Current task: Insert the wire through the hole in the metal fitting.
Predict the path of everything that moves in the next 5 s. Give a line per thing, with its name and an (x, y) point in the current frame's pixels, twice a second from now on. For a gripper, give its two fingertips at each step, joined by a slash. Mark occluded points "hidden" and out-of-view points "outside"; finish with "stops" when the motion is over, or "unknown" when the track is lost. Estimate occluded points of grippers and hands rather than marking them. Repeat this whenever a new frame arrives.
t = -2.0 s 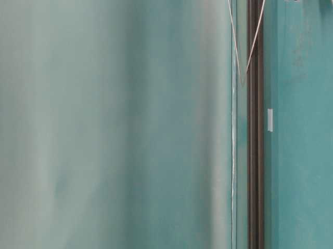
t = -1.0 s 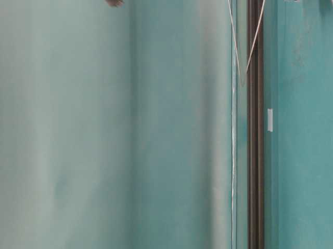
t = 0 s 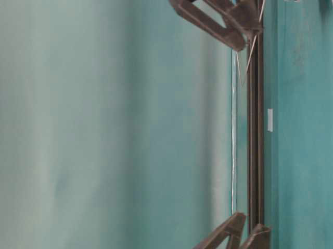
white wire: (332, 2) hidden hidden hidden hidden hidden (331, 68) (293, 65) (255, 62) (260, 37) (272, 16)
left gripper: (242, 214)/(267, 228) (248, 211)/(274, 225) (254, 208)/(280, 221) (257, 206)/(284, 219) (257, 206)/(284, 219) (257, 206)/(284, 219) (257, 206)/(284, 219) (249, 206)/(274, 219) (240, 206)/(264, 218) (240, 225)/(255, 231) (250, 239)/(258, 240)
right gripper: (241, 48)/(259, 33) (272, 52)/(287, 36) (302, 55)/(315, 40) (320, 58)/(332, 43) outside outside (330, 59)/(332, 56) (292, 49)/(296, 45) (253, 40)/(259, 35) outside outside

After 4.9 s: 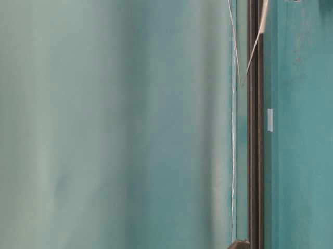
white wire: (264, 15) (310, 22) hidden hidden hidden hidden hidden hidden hidden hidden hidden
left gripper: (240, 241)/(248, 242) (300, 228)/(307, 231) outside outside outside outside outside outside outside outside outside

